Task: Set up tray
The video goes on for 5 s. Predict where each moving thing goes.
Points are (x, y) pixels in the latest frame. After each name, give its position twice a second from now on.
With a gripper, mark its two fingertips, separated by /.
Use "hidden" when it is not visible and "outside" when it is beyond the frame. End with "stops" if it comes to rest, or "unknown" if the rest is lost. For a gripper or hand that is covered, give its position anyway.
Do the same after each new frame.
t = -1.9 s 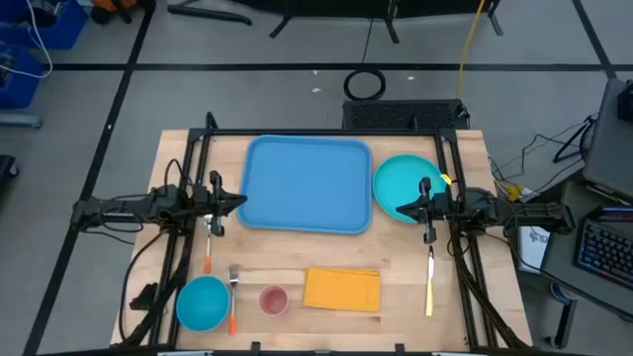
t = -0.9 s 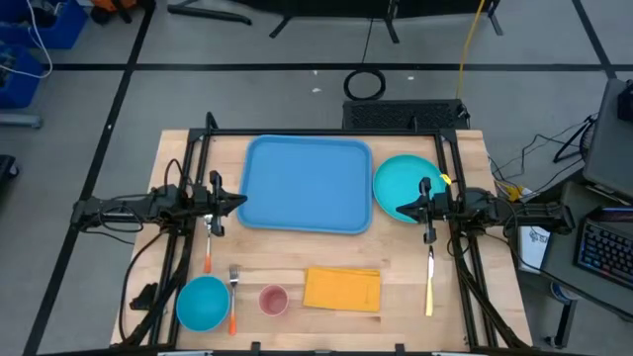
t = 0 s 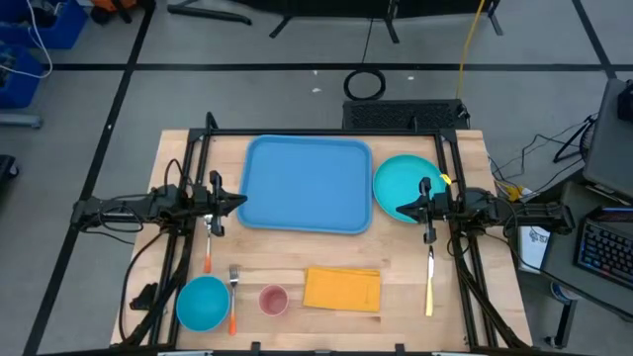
robot's right gripper: (396, 210)/(396, 210) (400, 205)/(400, 205) (397, 209)/(397, 209) (391, 212)/(391, 212) (381, 221)/(381, 213) (387, 223)/(389, 212) (399, 228)/(402, 218) (399, 228)/(403, 218) (402, 225)/(406, 215) stops

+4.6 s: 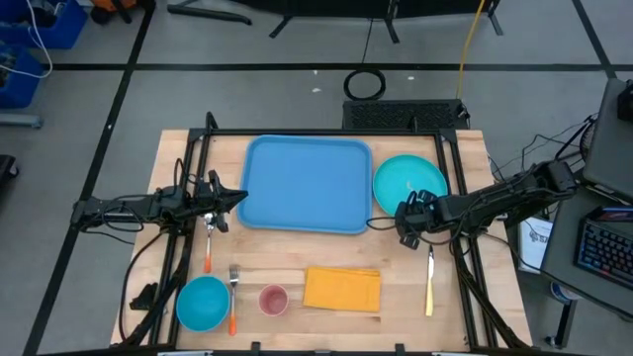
teal plate: (409, 188) (409, 188) (405, 186) (401, 184) (379, 169) (345, 169) (330, 174) (316, 178) (311, 186) stops
robot's right gripper: (404, 223)/(408, 214) (405, 220)/(406, 217) (403, 217)/(404, 217) (393, 211)/(393, 211) (376, 204)/(376, 204) (349, 204)/(349, 204) (333, 205)/(333, 205) (325, 210)/(325, 210) (323, 214)/(323, 214) stops

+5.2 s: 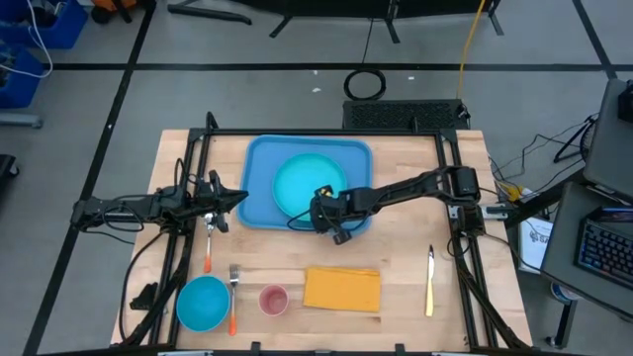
robot's right gripper: (322, 217)/(322, 217) (321, 219)/(320, 217) (319, 221)/(316, 214) (315, 223)/(312, 214) (307, 238)/(303, 228) (306, 269)/(301, 260) (302, 284)/(295, 275) (298, 301)/(290, 292) (292, 307)/(283, 299) (291, 310)/(283, 302) (291, 314)/(283, 307)

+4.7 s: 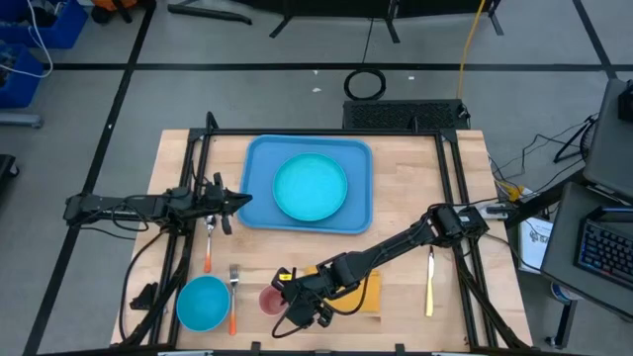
pink cup: (273, 300) (273, 300) (274, 299) (277, 297) (275, 291) (277, 283) (279, 276) (281, 265) (288, 243) (298, 212) (308, 182)
robot's right gripper: (291, 313)/(283, 305) (291, 314)/(283, 308) (289, 313)/(283, 307) (285, 309)/(285, 309) (283, 302)/(283, 302) (284, 294)/(284, 294) (285, 289)/(285, 289) (287, 279)/(287, 279) (293, 254)/(293, 254) (305, 218)/(305, 218) (308, 189)/(308, 189)

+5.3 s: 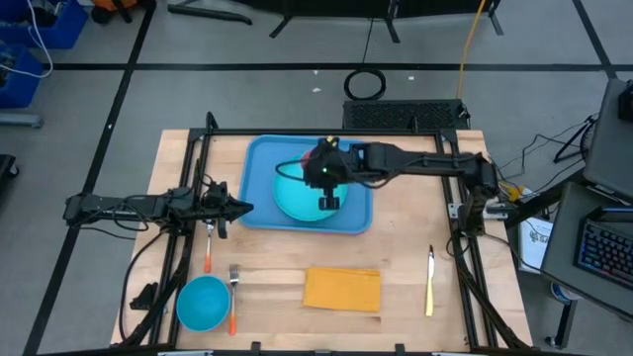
pink cup: (315, 163) (331, 152) (342, 150) (347, 151) (350, 151) (353, 151) (353, 151) (352, 150) (352, 150) hidden hidden
robot's left gripper: (254, 207)/(254, 208) (253, 207)/(254, 208) (253, 201)/(253, 202) (252, 198)/(253, 199) (252, 198)/(253, 199) (252, 197)/(253, 199) (251, 192)/(251, 193) stops
robot's right gripper: (312, 176)/(312, 176) (327, 154)/(327, 154) (338, 153)/(338, 153) (340, 149)/(340, 149) (342, 148)/(342, 148) (346, 151)/(346, 151) (346, 150)/(346, 150) (345, 151)/(345, 150) (344, 152)/(345, 149) (343, 152)/(345, 146) (338, 149)/(340, 141)

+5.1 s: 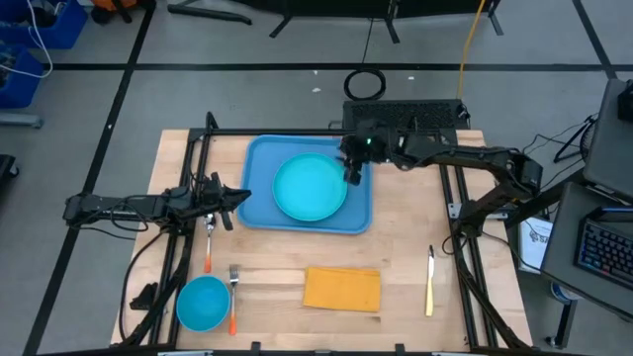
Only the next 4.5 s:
robot's left gripper: (251, 191)/(251, 193) (252, 194)/(252, 195) (254, 211)/(254, 212) (248, 231)/(248, 232) (243, 243)/(243, 245) (229, 250)/(228, 251) (217, 268)/(217, 270) (217, 264)/(217, 273) (212, 268)/(210, 281) (211, 269)/(210, 282)
robot's right gripper: (334, 157)/(336, 149) (312, 211)/(311, 202) (306, 253)/(303, 244) stops

